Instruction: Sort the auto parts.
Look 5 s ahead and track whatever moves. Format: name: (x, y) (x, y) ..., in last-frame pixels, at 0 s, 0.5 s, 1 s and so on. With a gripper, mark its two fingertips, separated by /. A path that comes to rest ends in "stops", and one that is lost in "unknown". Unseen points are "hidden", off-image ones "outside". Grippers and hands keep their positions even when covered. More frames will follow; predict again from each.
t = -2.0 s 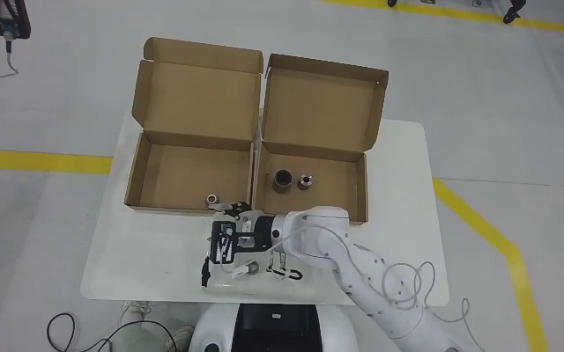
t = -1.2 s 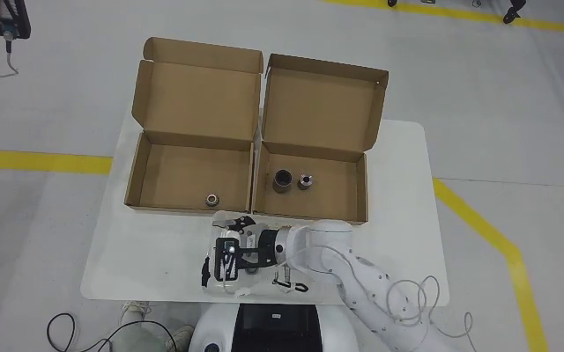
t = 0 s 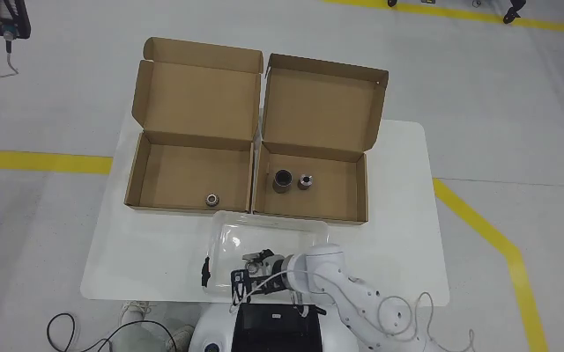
metal roller bearing: (252, 267) (252, 267) (251, 267) (250, 262) (247, 256) (237, 249) (223, 226) (210, 204) (203, 170) (209, 136) (206, 136)
robot's right gripper: (251, 288)/(249, 257) (251, 286)/(249, 258) (250, 281)/(248, 262) (247, 271)/(246, 264) (244, 266)/(245, 259) (233, 258)/(234, 250) (218, 244)/(220, 235) (207, 220)/(210, 210) (198, 181)/(200, 169) (205, 150)/(209, 136) (209, 150)/(213, 136)

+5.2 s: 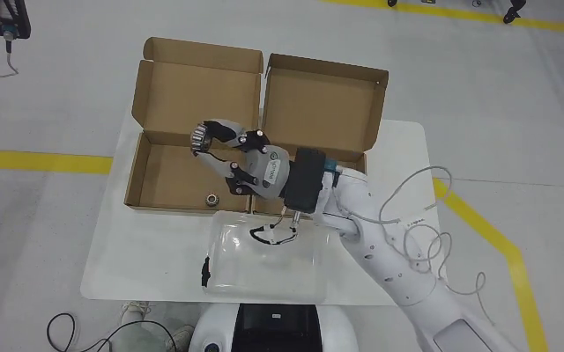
metal roller bearing: (201, 139) (202, 154) hidden hidden hidden (227, 187) stops
robot's right gripper: (197, 153)/(202, 141) (197, 163)/(201, 154) (211, 178)/(213, 171) (220, 178)/(222, 172) (217, 194)/(234, 155) (202, 187)/(224, 133) (226, 191)/(255, 136) (254, 192)/(291, 142) (295, 194)/(341, 153) (338, 200)/(394, 172) (369, 219)/(435, 200)

